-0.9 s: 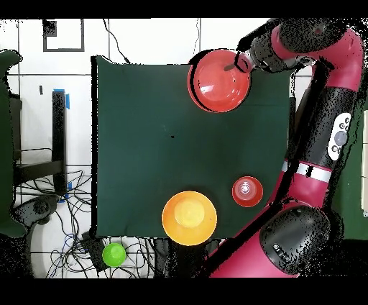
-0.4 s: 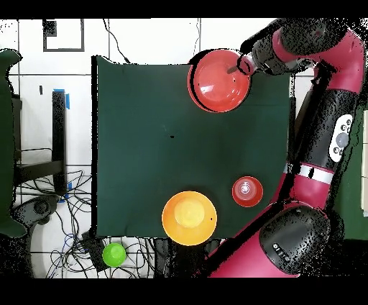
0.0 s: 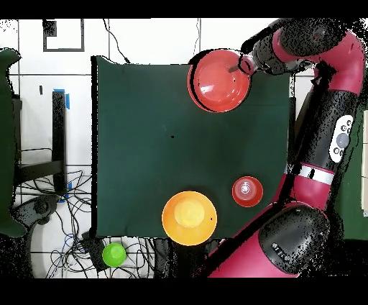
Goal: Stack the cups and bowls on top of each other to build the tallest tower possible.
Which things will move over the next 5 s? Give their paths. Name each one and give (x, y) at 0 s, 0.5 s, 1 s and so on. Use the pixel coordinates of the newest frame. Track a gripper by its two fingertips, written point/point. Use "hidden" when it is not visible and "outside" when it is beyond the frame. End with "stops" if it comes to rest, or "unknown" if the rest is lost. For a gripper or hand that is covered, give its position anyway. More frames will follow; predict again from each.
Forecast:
gripper: (232, 68)/(240, 62) (230, 66)/(238, 60) (229, 66)/(238, 59) (234, 67)/(243, 60) (236, 65)/(245, 59) (234, 67)/(243, 60) (229, 69)/(238, 63) (229, 70)/(238, 63) (230, 73)/(239, 66) (225, 74)/(234, 67) (224, 75)/(233, 68)

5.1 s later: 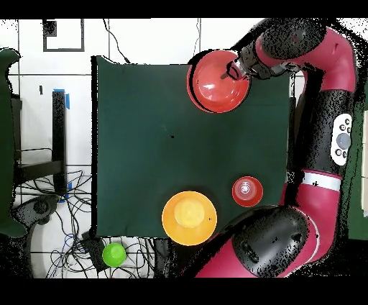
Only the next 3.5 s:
gripper: (224, 75)/(233, 68) (225, 75)/(234, 68) (227, 74)/(236, 67) (225, 73)/(234, 66) (221, 69)/(231, 62) (221, 66)/(230, 59) (221, 66)/(230, 59) (225, 68)/(234, 62)

